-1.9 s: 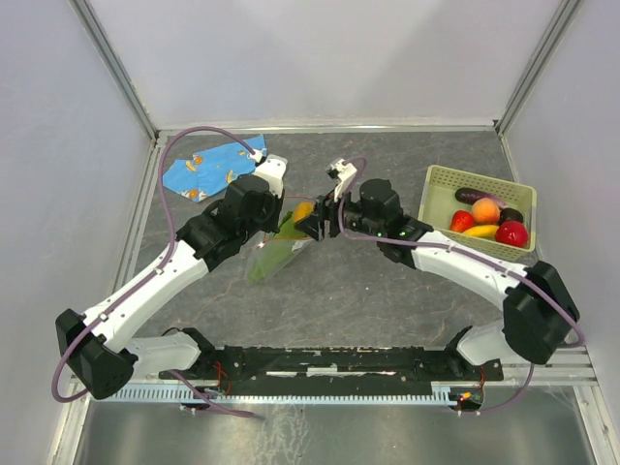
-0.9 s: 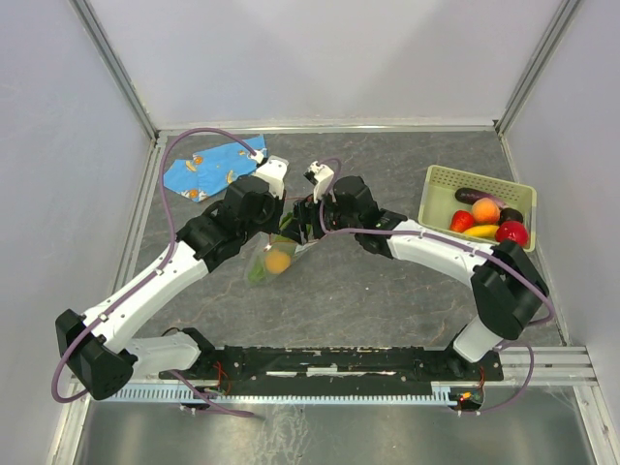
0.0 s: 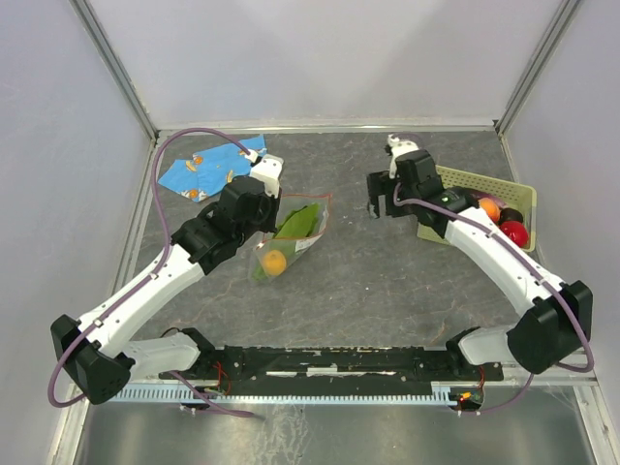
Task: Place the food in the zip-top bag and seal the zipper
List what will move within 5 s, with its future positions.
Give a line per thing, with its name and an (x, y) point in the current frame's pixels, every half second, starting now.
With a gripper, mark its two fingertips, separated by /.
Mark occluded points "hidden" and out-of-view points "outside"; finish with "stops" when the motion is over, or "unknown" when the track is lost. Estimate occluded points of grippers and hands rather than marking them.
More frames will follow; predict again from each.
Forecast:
red-orange pear-shaped fruit: hidden (462, 222) (461, 222) (458, 221) (455, 217) (455, 207) (419, 196) (365, 192) (319, 194) (298, 209) (291, 221)
robot's right gripper: (370, 206)/(401, 201) (426, 204)/(458, 211) (451, 213)/(479, 224) (449, 212)/(473, 221) (445, 218)/(463, 224) (449, 201)/(467, 208) (414, 186)/(434, 190) (358, 185)/(377, 184) (305, 192)/(322, 187) (287, 209)/(304, 203) (284, 220)/(303, 212)

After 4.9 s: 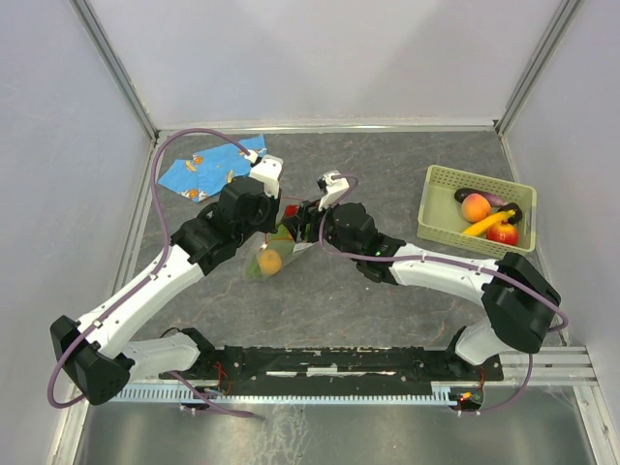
clear zip-top bag: (280, 240) (283, 239) (287, 237) (291, 235) (295, 234) (295, 232) (295, 231) (293, 230) (284, 228) stops
small orange fruit: (269, 262) (269, 262) (269, 262) (273, 264) (276, 267) (272, 265) (269, 262) (266, 260) (248, 250) (252, 258) (257, 264)
green leafy vegetable: (277, 244) (283, 240) (289, 236) (295, 233) (301, 229) (299, 226) (298, 224) (299, 225) (288, 225) stops
red-orange pear-shaped fruit: (292, 216) (289, 231) (287, 247) (290, 250) (293, 253) (292, 251) (290, 248) (288, 249) (273, 245) (276, 249) (280, 252)
robot's left gripper: (277, 208)/(277, 208) (278, 208)/(278, 208) (278, 208)/(278, 208) (278, 208)/(278, 208) (274, 213)/(278, 214) (268, 218)/(268, 218) (265, 209)/(265, 209) (267, 214)/(267, 214) stops
robot's right gripper: (284, 218)/(302, 211) (288, 225)/(310, 216) (316, 207)/(338, 199) (331, 207)/(331, 207) (333, 198)/(333, 198) (339, 196)/(339, 196) (337, 196)/(344, 193) (352, 199)/(376, 191) (342, 206)/(366, 197) (382, 190)/(412, 187) (426, 205)/(455, 211)

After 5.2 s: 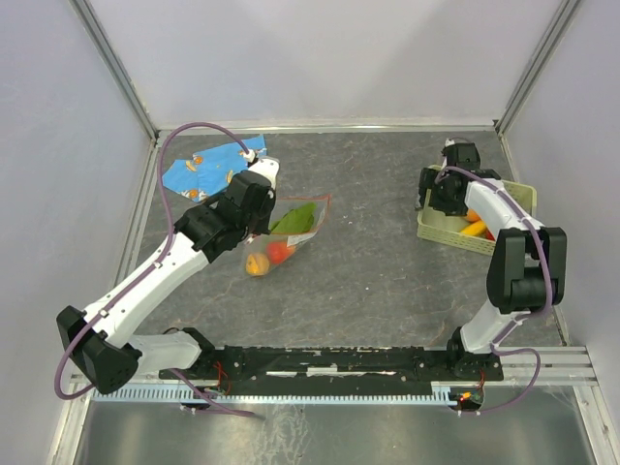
yellow banana: (485, 223) (474, 226) (456, 226) (454, 223) (454, 223) (452, 222) (450, 221) (450, 211) (397, 201) (343, 190) (304, 194)
pale green basket: (478, 211) (468, 214) (448, 219) stops
orange-pink peach: (476, 209) (463, 210) (437, 213) (421, 214) (414, 212) (409, 217) (408, 219) (408, 219) (408, 219) (408, 219) hidden
red apple: (502, 233) hidden (473, 237) (471, 235) (474, 235) stops
dark round fruit: hidden (504, 213) hidden hidden hidden hidden hidden (482, 216) stops
robot's right gripper: (418, 208)/(445, 214) (387, 221)/(411, 224) (374, 228)/(398, 227) (430, 212)/(452, 216) (446, 220)/(462, 225) (444, 224)/(461, 229) (446, 223)/(457, 227) (445, 202)/(456, 205) (388, 181)/(400, 180) (327, 187)/(335, 178) (290, 203)/(293, 190)

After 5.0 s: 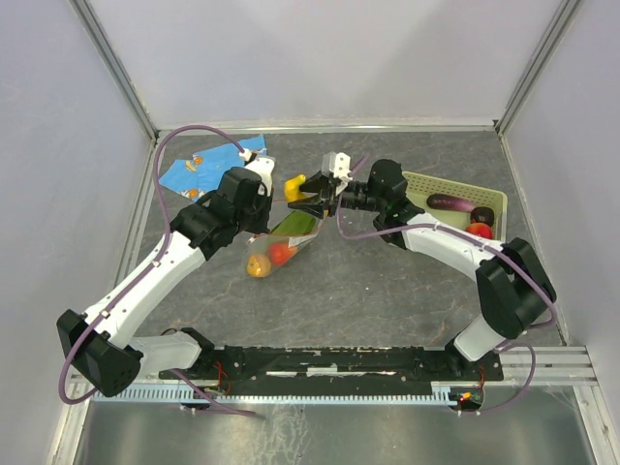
small orange fruit: (259, 265) (257, 265) (257, 265) (256, 264) (257, 264) (257, 263) (256, 262) (263, 262) (271, 262) (265, 263) (260, 264)
yellow banana: (302, 195) (298, 202) (295, 198) (294, 204) (294, 217) (292, 230) (292, 235) (299, 233) (306, 232) (300, 238) (294, 244)
robot's right gripper: (289, 203)/(291, 190) (285, 215)/(284, 202) (280, 210)/(279, 195) (282, 215)/(280, 201) (290, 228)/(288, 215) (299, 241)/(294, 224) (307, 226)/(306, 205) (315, 213)/(319, 196) (320, 200)/(320, 200) (323, 216)/(328, 200) (312, 256)/(307, 235)

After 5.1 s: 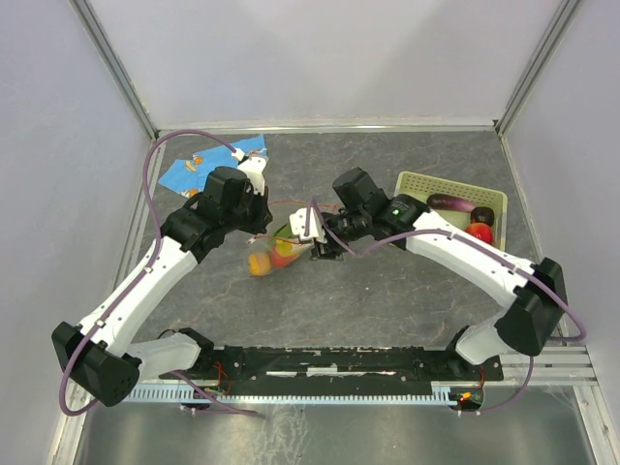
yellow banana: (294, 244) (291, 243) (291, 237) stops
pale green basket: (448, 219) (448, 219) (448, 219) (448, 219) (448, 219) (448, 219) (448, 219) (448, 219) (446, 218) (440, 216) (434, 216)
orange-pink peach: hidden hidden hidden hidden hidden hidden (408, 219) (408, 219) (407, 217) (403, 211) (398, 208)
red apple: (479, 235) (479, 235) (479, 235) (479, 235) (479, 235) hidden hidden (478, 237) (475, 238) (468, 239) (460, 245)
dark round fruit: (482, 216) (482, 216) (482, 216) (482, 216) (482, 216) (482, 216) hidden hidden (480, 218) (476, 221) (470, 227)
robot's right gripper: (310, 258)/(306, 238) (305, 240)/(305, 240) (305, 230)/(305, 230) (308, 230)/(308, 230) (315, 242)/(315, 232) (351, 214)/(359, 197) (409, 193)/(421, 180) (436, 198)/(448, 186) (439, 209)/(451, 195) (436, 207)/(445, 194) (427, 207)/(436, 198)

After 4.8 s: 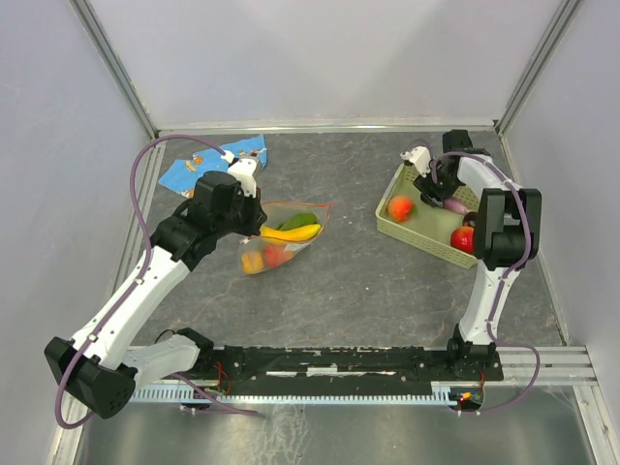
purple eggplant: (449, 202) (442, 210) (443, 206) (444, 202) (402, 176) (353, 167) (310, 183) (293, 208) (284, 235) (280, 247) (281, 247)
red apple: (465, 240) (454, 249) (448, 251) (441, 253) (442, 249) (442, 249) (442, 251) hidden hidden hidden hidden
dark round fruit: (474, 222) (466, 232) (462, 236) (457, 239) (458, 237) (458, 235) hidden (460, 232) (460, 232) (460, 232) hidden
robot's right gripper: (431, 205)/(440, 195) (421, 212)/(434, 202) (421, 214)/(433, 205) (425, 198)/(436, 189) (405, 175)/(418, 164) (334, 171)/(344, 155) (291, 185)/(297, 165) (282, 222)/(283, 204) (286, 246)/(282, 221) (293, 237)/(292, 210) (336, 214)/(354, 189)

